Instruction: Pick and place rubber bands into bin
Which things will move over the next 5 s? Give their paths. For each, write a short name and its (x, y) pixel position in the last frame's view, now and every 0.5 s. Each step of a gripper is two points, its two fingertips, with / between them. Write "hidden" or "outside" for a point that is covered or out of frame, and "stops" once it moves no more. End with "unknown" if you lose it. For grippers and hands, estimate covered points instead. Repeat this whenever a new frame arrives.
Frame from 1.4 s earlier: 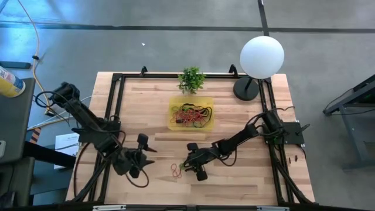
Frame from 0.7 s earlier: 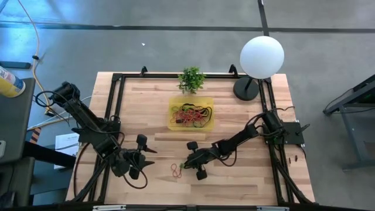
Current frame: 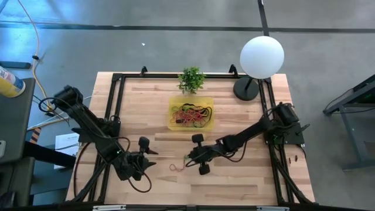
green rubber band: (186, 158) (190, 139) (194, 121) (197, 112) (200, 111) hidden (204, 112) stops
red rubber band: (177, 167) (177, 164) (178, 160) stops
robot's left gripper: (158, 154)/(156, 163) (160, 156)/(158, 165) (162, 155)/(160, 163) (162, 156)/(161, 164) (165, 153)/(163, 162) (176, 153)/(172, 160) (178, 149)/(174, 154) (182, 150)/(177, 155) (185, 153)/(178, 156) stops
robot's right gripper: (188, 157)/(188, 157) (191, 146)/(191, 146) (194, 123)/(194, 122) (199, 108)/(200, 108) (199, 111)/(200, 107) (195, 131)/(195, 124) (197, 156)/(195, 149) (199, 172)/(198, 164) (205, 178)/(203, 169) (209, 182)/(208, 174) (211, 182)/(210, 174)

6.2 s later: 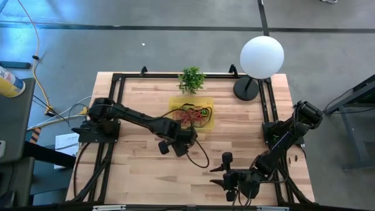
robot's left gripper: (183, 145)/(183, 145) (185, 129)/(185, 129) (191, 108)/(191, 108) (190, 109)/(190, 109) (192, 107)/(192, 107) (193, 105)/(191, 111) (193, 103)/(190, 113) (174, 102)/(173, 112) (160, 114)/(160, 124) (153, 117)/(153, 127) (149, 120)/(149, 130)
robot's right gripper: (211, 180)/(210, 172) (211, 179)/(210, 171) (211, 179)/(210, 170) (211, 172)/(210, 164) (211, 172)/(211, 164) (210, 170)/(210, 163) (208, 154)/(208, 145) (214, 125)/(215, 117) (221, 117)/(221, 110) (225, 119)/(225, 112) (229, 119)/(229, 112)

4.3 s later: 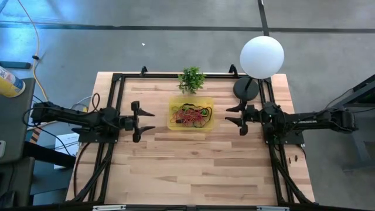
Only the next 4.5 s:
robot's left gripper: (155, 116)/(156, 127) (151, 118)/(151, 128) (148, 119)/(148, 129) (148, 121)/(147, 131) (148, 121)/(147, 131) (148, 121)/(147, 132) (148, 117)/(148, 128) stops
robot's right gripper: (224, 117)/(224, 111) (227, 121)/(226, 114) (231, 119)/(232, 112) (235, 120)/(235, 113) stops

